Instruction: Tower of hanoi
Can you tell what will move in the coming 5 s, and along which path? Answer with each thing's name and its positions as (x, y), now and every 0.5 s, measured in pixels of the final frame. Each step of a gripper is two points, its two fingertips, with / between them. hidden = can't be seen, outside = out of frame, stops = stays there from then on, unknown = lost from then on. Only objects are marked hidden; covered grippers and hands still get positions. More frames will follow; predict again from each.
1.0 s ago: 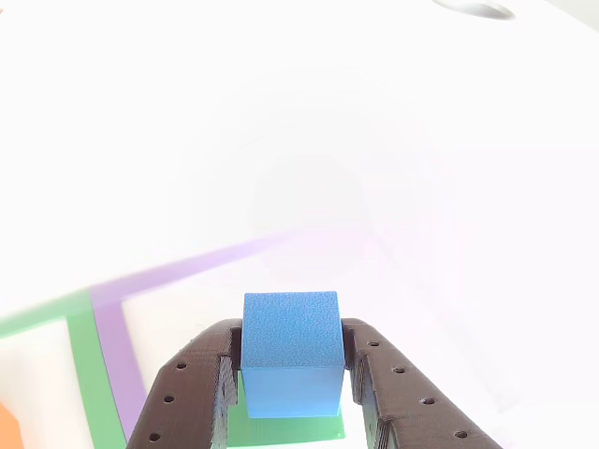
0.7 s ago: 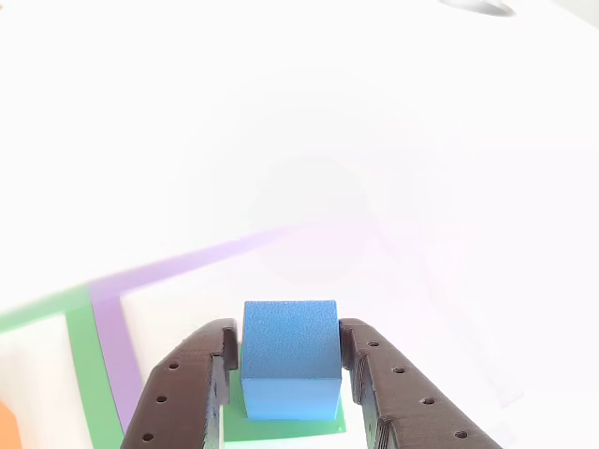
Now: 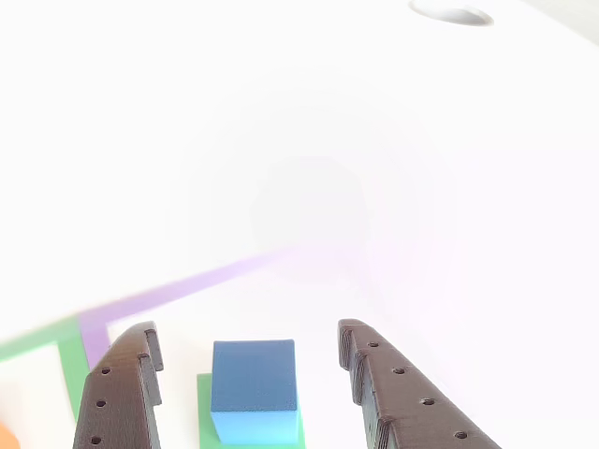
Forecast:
small blue cube: (255, 392) (316, 310) (378, 228) (436, 175) (482, 243) (522, 299) (557, 316) (579, 300) (596, 278) (597, 265) hidden
orange block: (0, 447) (89, 349) (177, 249) (243, 185) (219, 270) (197, 342) (192, 368) (186, 366) (196, 349) (201, 342) (234, 332)
robot gripper: (153, 325)/(341, 323) (157, 325)/(341, 323) (162, 325)/(341, 323) (152, 327)/(341, 323) (87, 338)/(341, 322) (34, 347)/(341, 322) (34, 346)/(341, 322) (39, 344)/(340, 322) (40, 343)/(340, 322) (60, 339)/(340, 322) (130, 327)/(340, 322)

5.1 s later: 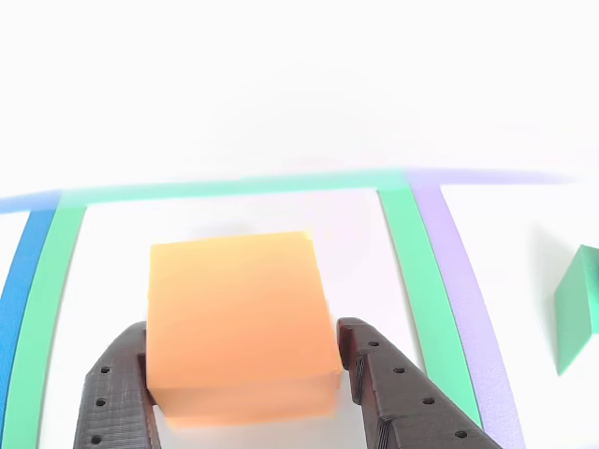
small blue cube: hidden hidden hidden (519, 355) (544, 364) (589, 414) hidden hidden hidden hidden hidden
orange block: (242, 330) (252, 330) stops
robot gripper: (147, 325)/(340, 322) (158, 324)/(344, 322) stops

